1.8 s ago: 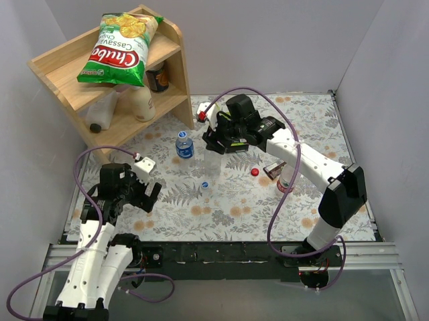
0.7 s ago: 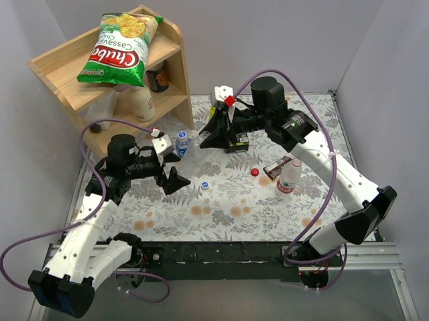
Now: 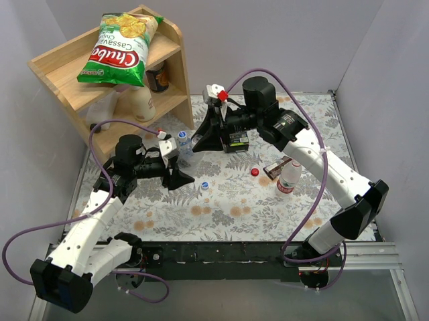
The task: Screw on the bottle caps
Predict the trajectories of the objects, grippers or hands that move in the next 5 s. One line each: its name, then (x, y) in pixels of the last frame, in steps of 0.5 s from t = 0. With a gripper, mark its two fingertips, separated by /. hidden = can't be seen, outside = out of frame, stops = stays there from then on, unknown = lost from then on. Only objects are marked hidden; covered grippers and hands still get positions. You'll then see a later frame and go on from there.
clear unlabeled plastic bottle: (188, 156) (182, 166) (157, 161) (156, 163) (156, 164) (165, 172) (183, 185) (194, 194) (192, 191) (192, 186) (192, 178)
robot's left gripper: (191, 167)/(195, 178) (182, 175)/(186, 184) (159, 169)/(167, 176) (151, 167)/(159, 172) (151, 167)/(160, 172) (179, 190)/(182, 200) (195, 201)/(196, 210) (196, 197)/(198, 207) (195, 194)/(197, 205) (196, 187)/(199, 197) (194, 182)/(198, 191)
robot's right gripper: (191, 147)/(191, 139) (211, 156)/(211, 140) (210, 183)/(207, 172) (209, 190)/(203, 179) (206, 187)/(203, 182) (205, 167)/(203, 159) (199, 186)/(195, 177) (206, 184)/(201, 176) (204, 183)/(201, 175) (199, 174)/(198, 165) (195, 161)/(197, 153)

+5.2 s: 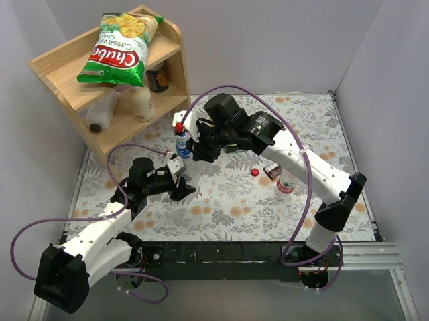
clear unlabeled plastic bottle: (192, 174) (191, 174) (189, 179) (189, 179) (189, 179) (189, 179) (189, 181) (189, 189) (190, 196) (190, 196) (190, 192)
blue bottle cap: hidden hidden (194, 162) (194, 162) (193, 161) hidden hidden (201, 177) (204, 185) hidden hidden
robot's left gripper: (192, 180)/(197, 188) (191, 180)/(196, 188) (191, 182)/(195, 191) (192, 180)/(197, 189) (192, 180)/(197, 189) (193, 177)/(198, 187) (194, 178)/(198, 188) (191, 191)/(193, 201) (190, 195)/(192, 205) stops
robot's right gripper: (193, 158)/(194, 150) (193, 159)/(194, 151) (193, 168)/(192, 160) (191, 166)/(191, 158) (191, 165)/(191, 156) (190, 171)/(189, 158) (193, 176)/(191, 150) (214, 187)/(205, 163) (212, 196)/(202, 177) (208, 193)/(200, 179) (206, 189)/(202, 181)

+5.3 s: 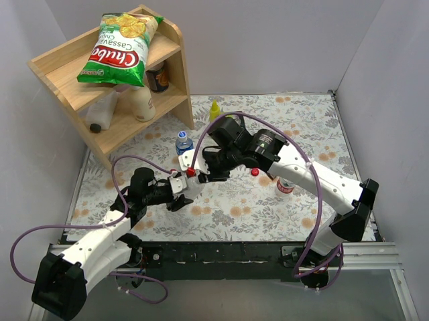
clear unlabeled plastic bottle: (191, 189) (189, 181) (187, 173) (187, 175) (191, 182) (197, 195) (198, 194) stops
blue bottle cap: hidden (200, 170) hidden hidden hidden hidden hidden hidden hidden (219, 187) hidden
robot's left gripper: (191, 190)/(194, 200) (185, 179)/(190, 188) (176, 175)/(182, 183) (177, 177)/(183, 185) (189, 193)/(193, 202) (194, 202)/(195, 212) (196, 199)/(197, 208) (197, 197)/(199, 205) (194, 196)/(196, 205) (191, 195)/(191, 205) (191, 194)/(191, 204)
robot's right gripper: (203, 181)/(201, 173) (199, 173)/(200, 165) (197, 168)/(199, 162) (197, 182)/(204, 164) (215, 178)/(217, 155) (214, 201)/(204, 177) (215, 198)/(207, 174) (219, 195)/(213, 170) (223, 193)/(220, 168) (221, 193)/(212, 174) (217, 187)/(214, 180)

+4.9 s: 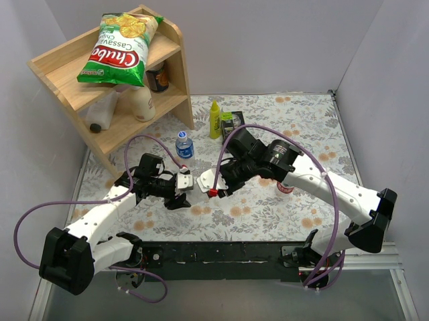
clear unlabeled plastic bottle: (197, 193) (194, 183) (195, 176) (198, 192) (198, 195) (198, 194) (194, 180) (193, 176) (192, 175) (196, 180) (199, 188)
blue bottle cap: hidden hidden (213, 168) hidden (219, 188) hidden hidden hidden hidden (217, 172) hidden
robot's left gripper: (191, 195)/(191, 205) (185, 188)/(188, 197) (182, 181)/(186, 190) (190, 195)/(191, 205) (191, 198)/(191, 208) (191, 198)/(191, 207) (180, 179)/(185, 188) (177, 177)/(183, 185) (180, 180)/(186, 189) (185, 180)/(189, 189) (191, 195)/(193, 205)
robot's right gripper: (218, 189)/(214, 181) (209, 176)/(209, 170) (203, 155)/(205, 147) (228, 198)/(218, 179) (222, 190)/(214, 175) (220, 189)/(216, 182) (209, 170)/(210, 166) (206, 167)/(208, 163) (207, 173)/(210, 165) (216, 176)/(221, 159) (222, 186)/(213, 160)

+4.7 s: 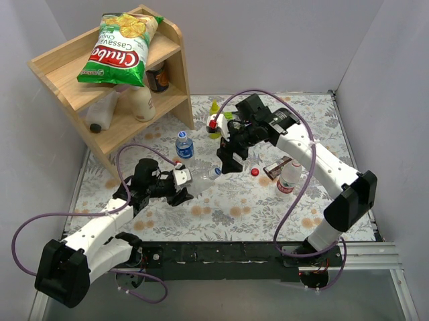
clear unlabeled plastic bottle: (199, 183) (199, 192) (200, 190) (200, 188) (200, 187) (199, 187) (197, 187) (200, 190) (200, 191) (198, 187) (196, 177)
robot's left gripper: (190, 187)/(193, 196) (193, 196)/(194, 205) (195, 195)/(197, 204) (197, 193)/(199, 201) (197, 192)/(199, 200) (196, 191)/(198, 198) (193, 194)/(195, 202) (193, 196)/(195, 205) (193, 197)/(194, 206) (190, 194)/(191, 204) (182, 178)/(187, 187)
robot's right gripper: (222, 172)/(224, 151) (224, 197)/(214, 172) (220, 197)/(212, 172) (218, 192)/(212, 166) (218, 191)/(213, 165) (219, 190)/(216, 164) (212, 183)/(210, 157) (222, 190)/(215, 166) (224, 190)/(218, 175) (219, 184)/(217, 176) (210, 165)/(212, 162)

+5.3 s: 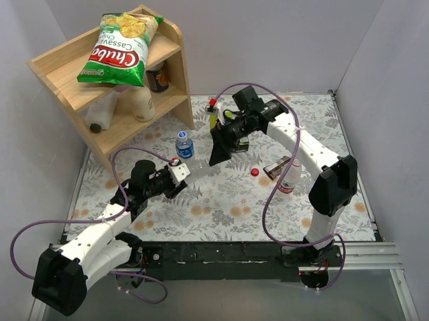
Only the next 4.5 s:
clear unlabeled plastic bottle: (196, 173) (201, 184) (204, 191) (200, 183) (196, 174) (202, 186) (204, 191) (200, 181) (197, 174) (201, 184)
blue bottle cap: hidden hidden hidden hidden hidden (226, 182) hidden (217, 167) (215, 163) (220, 173)
robot's left gripper: (182, 175)/(187, 184) (193, 189)/(195, 199) (195, 193)/(196, 203) (194, 191)/(195, 201) (181, 176)/(186, 184) (192, 190)/(194, 200) (195, 196)/(195, 206) (191, 188)/(193, 197) (182, 172)/(188, 180) (192, 191)/(193, 201)
robot's right gripper: (210, 162)/(215, 153) (232, 181)/(227, 157) (228, 187)/(220, 169) (222, 182)/(219, 174) (208, 167)/(211, 160) (227, 174)/(221, 151) (228, 188)/(220, 173) (221, 177)/(219, 170) (215, 156)/(215, 151) (224, 184)/(216, 163)

